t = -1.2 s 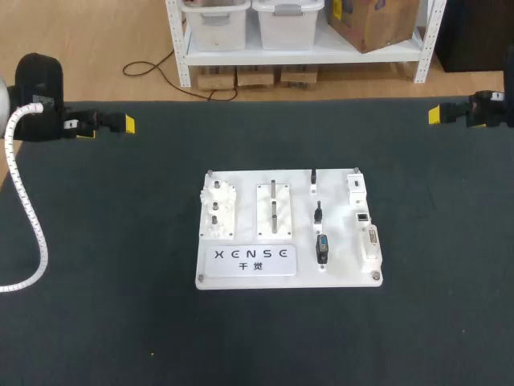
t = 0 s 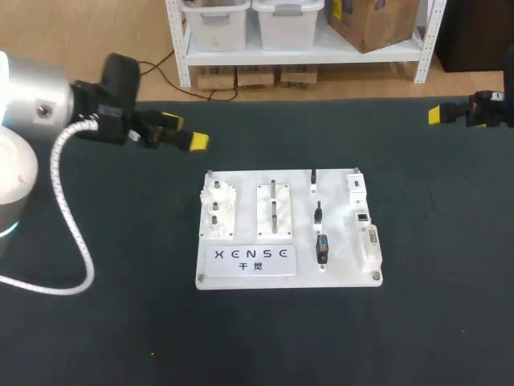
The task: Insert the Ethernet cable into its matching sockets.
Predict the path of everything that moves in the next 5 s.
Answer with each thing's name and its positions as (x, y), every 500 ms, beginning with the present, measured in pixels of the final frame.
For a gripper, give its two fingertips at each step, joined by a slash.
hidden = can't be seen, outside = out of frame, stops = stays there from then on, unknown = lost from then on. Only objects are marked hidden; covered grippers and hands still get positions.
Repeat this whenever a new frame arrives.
robot's left gripper: (179, 125)/(203, 142) (237, 155)/(240, 191) (253, 174)/(246, 216) (251, 177)/(248, 216) (249, 182)/(249, 221) stops
robot's right gripper: (432, 119)/(467, 122) (432, 119)/(467, 122) (432, 119)/(467, 122) (432, 119)/(467, 122) (432, 119)/(467, 122) (383, 128)/(422, 128) (330, 174)/(375, 167) (303, 200)/(352, 190) (296, 208)/(345, 202) (298, 213)/(341, 209) (316, 213)/(324, 213)

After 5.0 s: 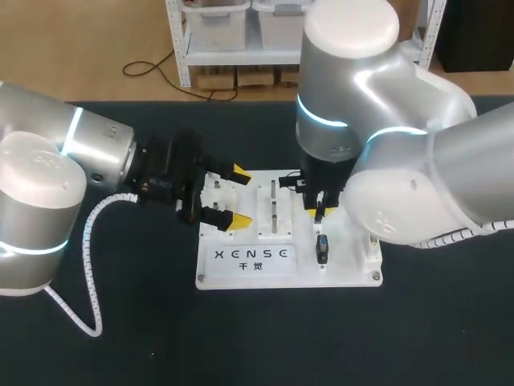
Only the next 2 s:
black Ethernet plug: (320, 212) (328, 207) (349, 199) (366, 201) (368, 206)
robot's right gripper: (316, 213)/(324, 213) (318, 207)/(325, 206) (349, 197)/(356, 196) (364, 203)/(371, 203) (364, 206)/(371, 205)

